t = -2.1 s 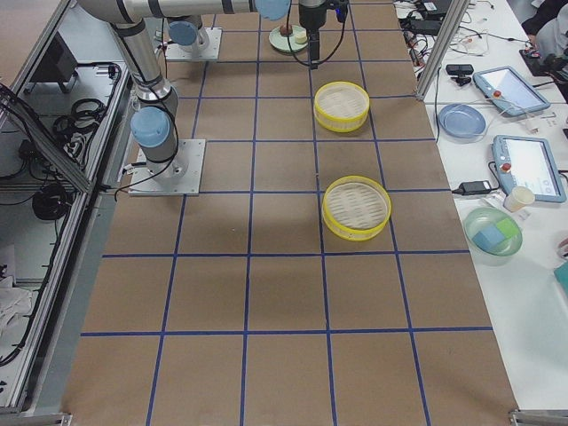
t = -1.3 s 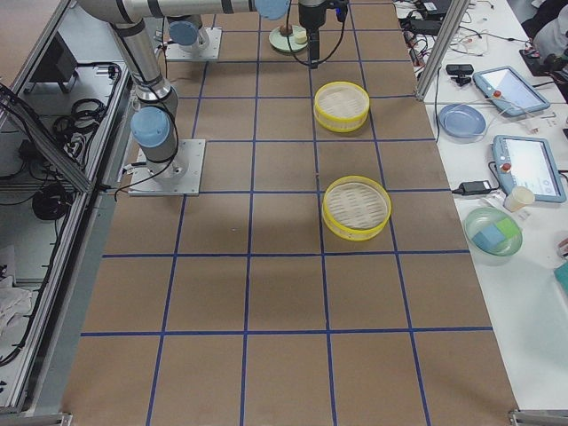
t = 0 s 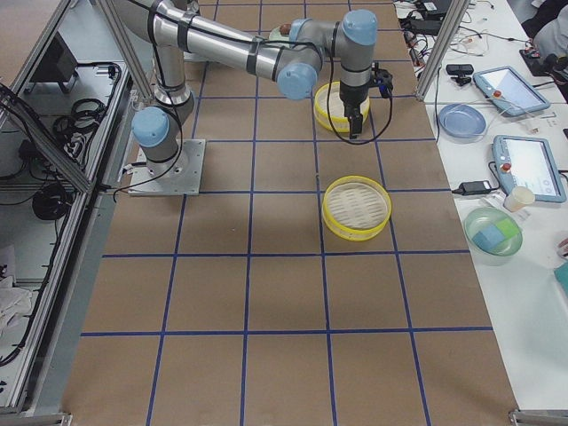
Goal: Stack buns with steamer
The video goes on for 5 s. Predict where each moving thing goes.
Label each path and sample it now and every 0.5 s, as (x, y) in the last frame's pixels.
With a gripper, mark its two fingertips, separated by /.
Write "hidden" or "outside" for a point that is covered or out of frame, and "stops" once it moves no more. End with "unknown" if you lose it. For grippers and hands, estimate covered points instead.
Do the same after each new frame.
yellow steamer tray: (357, 208) (357, 208) (356, 208) (355, 208) (350, 209) (344, 209) (346, 201) (348, 193) (350, 183) (352, 169) (352, 151)
white bun: hidden (301, 37) (301, 37) (301, 37) (306, 33) (316, 31) (327, 44) (339, 57) (344, 70) (335, 80) (330, 87)
robot's left gripper: outside (305, 1)/(312, 10) (302, 17)/(310, 27) (298, 29)/(306, 38) (300, 36)/(303, 39) (315, 26)/(316, 27) (333, 27)/(334, 27) (349, 45)/(349, 45) (342, 71)/(343, 71) (332, 85)/(333, 85) (330, 83)/(340, 83)
robot's right gripper: (348, 118)/(353, 138) (362, 171)/(371, 193) (358, 206)/(366, 230) (354, 222)/(360, 246) (353, 225)/(358, 245) (354, 234)/(355, 237) (355, 228)/(356, 230) (356, 221)/(356, 223) (357, 205)/(357, 208) (358, 186)/(359, 189) (357, 163)/(357, 165)

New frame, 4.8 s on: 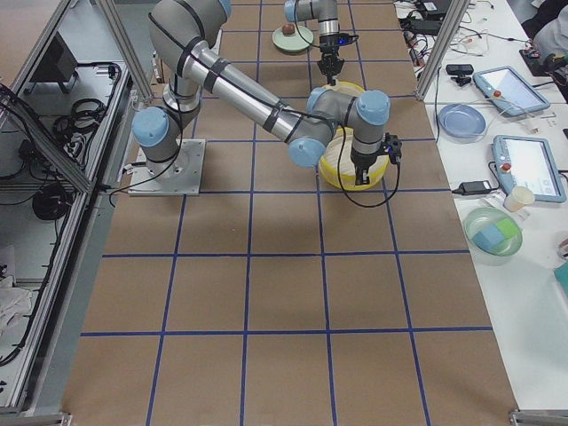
yellow steamer tray: (353, 161) (350, 134) (347, 108) (341, 85) (342, 85) (343, 88) (345, 92) stops
brown bun: (288, 29) (288, 29) (288, 29) hidden hidden hidden (288, 29) (289, 29) (291, 29) (305, 20) (318, 11)
robot's left gripper: (331, 85)/(336, 85) (333, 78)/(347, 76) (343, 60)/(357, 57) (336, 24)/(346, 30) outside/(320, 8) (296, 10)/(300, 18) (291, 21)/(296, 30) (290, 27)/(293, 32) (294, 28)/(295, 29) (307, 16)/(308, 17) (321, 8)/(322, 8)
robot's right gripper: (358, 173)/(359, 176) (352, 145)/(352, 147) (346, 122)/(346, 124) (337, 104)/(337, 106) (342, 110)/(342, 112) (342, 110)/(342, 111) (342, 111)/(341, 112) (341, 111)/(341, 113) (340, 113)/(339, 114) (340, 112)/(339, 115) (343, 105)/(339, 118)

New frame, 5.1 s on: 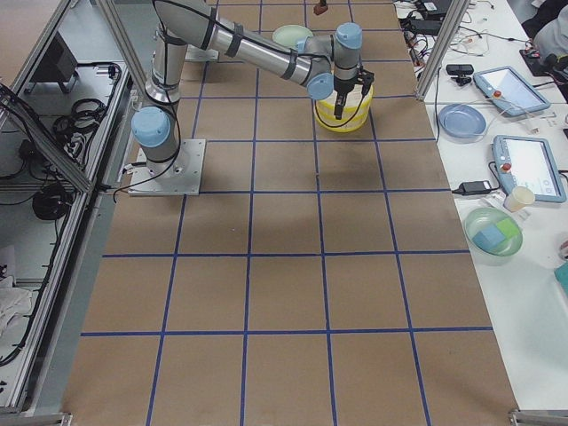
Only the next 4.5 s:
brown bun: (320, 9) hidden hidden (353, 32) (351, 49) (349, 70) (349, 84) stops
robot's left gripper: (323, 7)/(324, 7) (331, 1)/(332, 1) (343, 8)/(344, 8) (353, 22)/(354, 22) (354, 48)/(355, 47) (347, 69)/(348, 69) (343, 65)/(356, 61) (347, 32)/(362, 29) (325, 3)/(333, 12) outside
robot's right gripper: (343, 104)/(339, 118) (349, 94)/(344, 111) (336, 76)/(333, 93) (318, 44)/(317, 61) (313, 43)/(312, 59) (313, 44)/(312, 60) (313, 43)/(312, 59) (312, 41)/(311, 58) (311, 44)/(312, 61) (309, 47)/(313, 63)

